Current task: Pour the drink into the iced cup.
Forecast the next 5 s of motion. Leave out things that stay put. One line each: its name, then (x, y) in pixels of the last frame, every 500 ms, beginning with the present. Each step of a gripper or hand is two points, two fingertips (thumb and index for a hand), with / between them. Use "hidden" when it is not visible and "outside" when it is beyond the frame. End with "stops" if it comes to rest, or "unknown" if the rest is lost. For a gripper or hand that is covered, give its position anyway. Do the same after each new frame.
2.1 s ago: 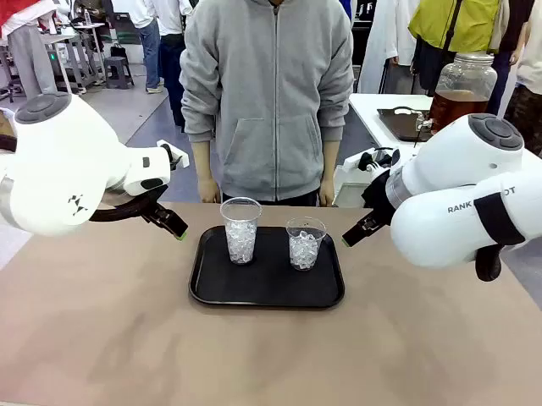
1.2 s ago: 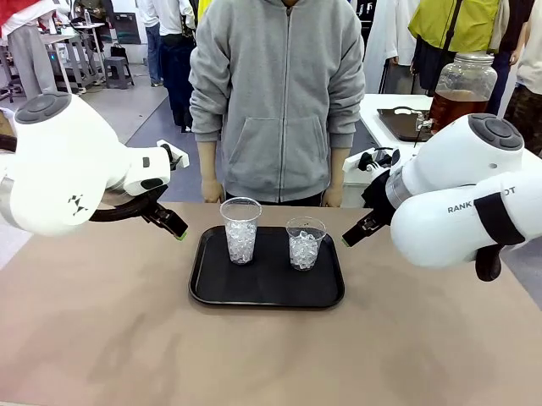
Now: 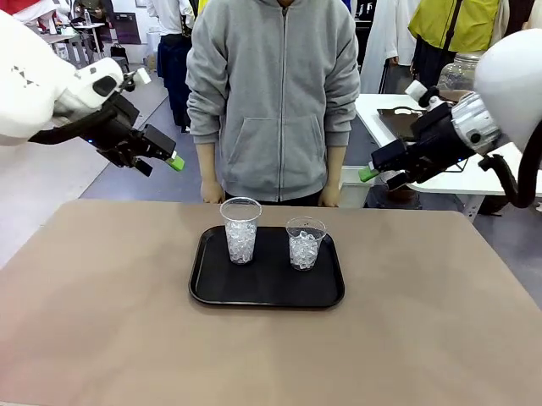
hand on the left: (224, 201)/(218, 205) (223, 202)/(217, 205) (223, 202)/(217, 206) (226, 202)/(221, 206) (231, 202)/(225, 206) (235, 202)/(228, 206) (237, 202)/(230, 205) (237, 201)/(230, 204) stops
hand on the right: (319, 204)/(325, 206) (319, 204)/(325, 206) (319, 204)/(325, 206) (323, 205)/(329, 208) (328, 206)/(333, 208) (331, 206)/(337, 208) (326, 199)/(328, 203) (306, 182)/(299, 189) (286, 166)/(270, 175) (275, 171)/(254, 185) (272, 176)/(250, 191)
robot's left gripper: (180, 166)/(152, 171) (175, 169)/(150, 180) (175, 169)/(150, 181) (154, 155)/(141, 184) (152, 162)/(148, 195) (153, 155)/(152, 190) stops
robot's right gripper: (387, 187)/(360, 177) (387, 193)/(364, 177) (389, 194)/(366, 176) (391, 194)/(378, 160) (391, 201)/(387, 162) (385, 199)/(383, 160) stops

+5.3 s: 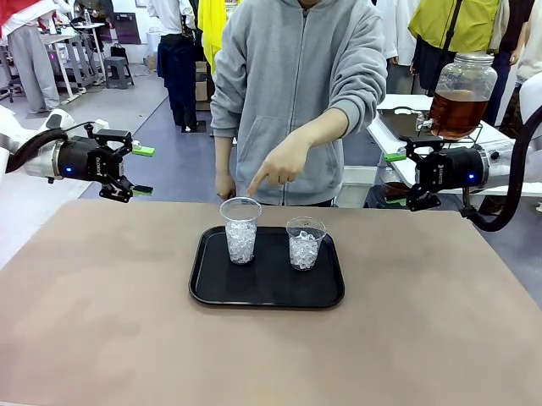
hand on the left: (235, 196)/(228, 200) (228, 199)/(221, 202) (223, 200)/(217, 203) (219, 200)/(213, 203) (214, 201)/(208, 204) (209, 202)/(203, 205) (205, 202)/(199, 206) stops
robot's left gripper: (154, 155)/(153, 190) (153, 159)/(157, 182) (156, 173)/(163, 182) (157, 174)/(163, 181) (169, 201)/(177, 184) (177, 209)/(184, 187) (180, 213)/(187, 191) (195, 225)/(199, 201) (206, 229)/(207, 206) (214, 238)/(217, 215) (217, 237)/(220, 214)

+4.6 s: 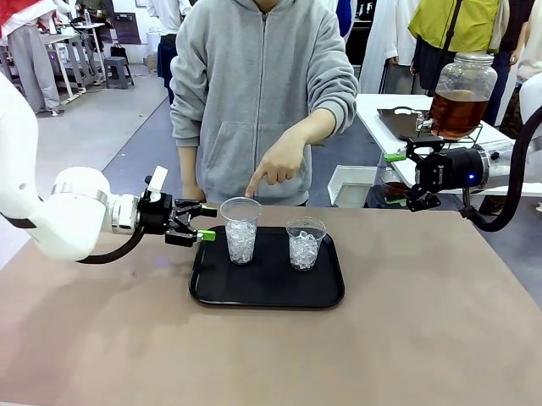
tall clear plastic cup with ice: (241, 231) (241, 231) (241, 231) (241, 231) (241, 231) (241, 231) (242, 226) (246, 203) (249, 179) (250, 167) (251, 166)
hand on the left: (205, 202)/(199, 206) (204, 203)/(199, 206) (204, 203)/(198, 206) (205, 203)/(199, 206) (206, 203)/(201, 206) (211, 203)/(205, 206) (217, 203)/(211, 206) (220, 203)/(214, 206) (224, 202)/(218, 206) stops
hand on the right: (267, 178)/(247, 196) (271, 177)/(250, 196) (284, 181)/(267, 196) (321, 198)/(327, 201) (309, 205)/(314, 208) (314, 205)/(319, 209) (321, 205)/(327, 208) (324, 205)/(329, 208) (326, 205)/(332, 208) (327, 205)/(333, 207) (316, 194)/(319, 196)
robot's left gripper: (215, 238)/(218, 215) (218, 237)/(221, 214) (224, 238)/(227, 215) (231, 238)/(235, 216) (239, 240)/(242, 218) (245, 242)/(249, 219) (249, 241)/(252, 223) (253, 233)/(255, 218) (259, 184)/(258, 171) (261, 165)/(260, 155) (261, 167)/(259, 157)

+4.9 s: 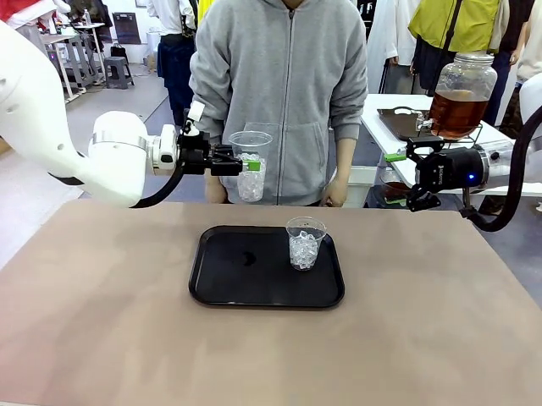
tall clear plastic cup with ice: (251, 166) (251, 166) (251, 166) (251, 166) (251, 166) (250, 166) (248, 164) (252, 161) (253, 161) (253, 161) (269, 152)
hand on the left: (226, 201)/(220, 205) (226, 200)/(220, 204) (226, 198)/(221, 202) (234, 197)/(229, 200) (237, 198)/(231, 201) (236, 199)/(230, 202) (234, 198)/(228, 201) (234, 198)/(228, 201) (234, 198)/(228, 201) (233, 197)/(227, 201) (227, 200)/(221, 203)
hand on the right: (324, 202)/(329, 206) (285, 159)/(276, 157) (254, 135)/(245, 145) (244, 138)/(242, 153) (242, 139)/(241, 153) (242, 139)/(241, 152) (240, 137)/(238, 150) (244, 133)/(242, 147) (245, 133)/(244, 147) (245, 134)/(244, 147) (262, 125)/(264, 138)
robot's left gripper: (261, 167)/(259, 157) (261, 167)/(259, 157) (261, 167)/(259, 157) (261, 168)/(259, 157) (261, 168)/(259, 157) (261, 167)/(259, 157) (259, 168)/(258, 157) (239, 181)/(240, 166) (198, 204)/(203, 185) (180, 212)/(185, 192) (181, 213)/(186, 192)

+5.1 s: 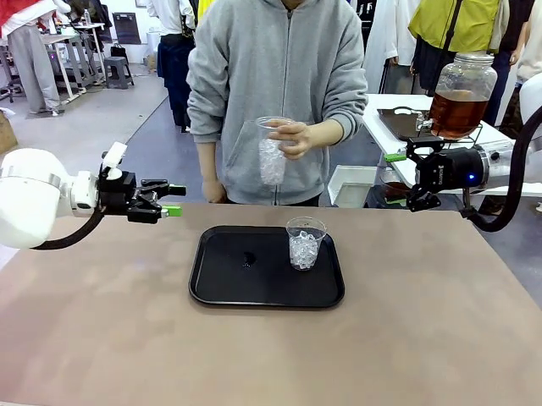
tall clear plastic cup with ice: (273, 150) (319, 151) (352, 141) (373, 138) (392, 145) (400, 142) (406, 142) stops
hand on the left: (225, 200)/(219, 204) (240, 205)/(233, 210) (346, 167)/(343, 174) (390, 130)/(389, 140) (423, 112)/(426, 116) (425, 96)/(429, 95) (429, 99)/(432, 100) (435, 100)/(439, 102) stops
hand on the right: (266, 123)/(268, 135) (310, 131)/(327, 142) (345, 126)/(365, 133) (366, 125)/(387, 129) (385, 131)/(406, 133) (394, 130)/(413, 130) (401, 132)/(419, 129) stops

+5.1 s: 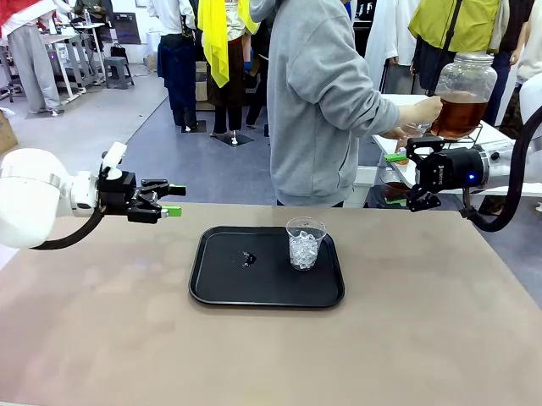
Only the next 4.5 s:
tall clear plastic cup with ice: (409, 142) (409, 142) (409, 142) (406, 142) (399, 143) (382, 143) (373, 123) (392, 98) (408, 101) (410, 104)
hand on the left: (438, 101)/(442, 103) (438, 101)/(442, 103) (437, 100)/(441, 103) (434, 99)/(438, 102) (432, 100)/(436, 104) (420, 120)/(422, 127) (386, 170)/(384, 180) (350, 204)/(346, 209) (331, 206)/(324, 211) (327, 206)/(320, 211)
hand on the right: (404, 134)/(422, 129) (404, 134)/(422, 129) (404, 134)/(422, 129) (401, 133)/(419, 130) (394, 132)/(412, 131) (381, 134)/(395, 132) (376, 119)/(382, 114) (396, 93)/(399, 87) (413, 97)/(415, 92) (415, 99)/(417, 94)

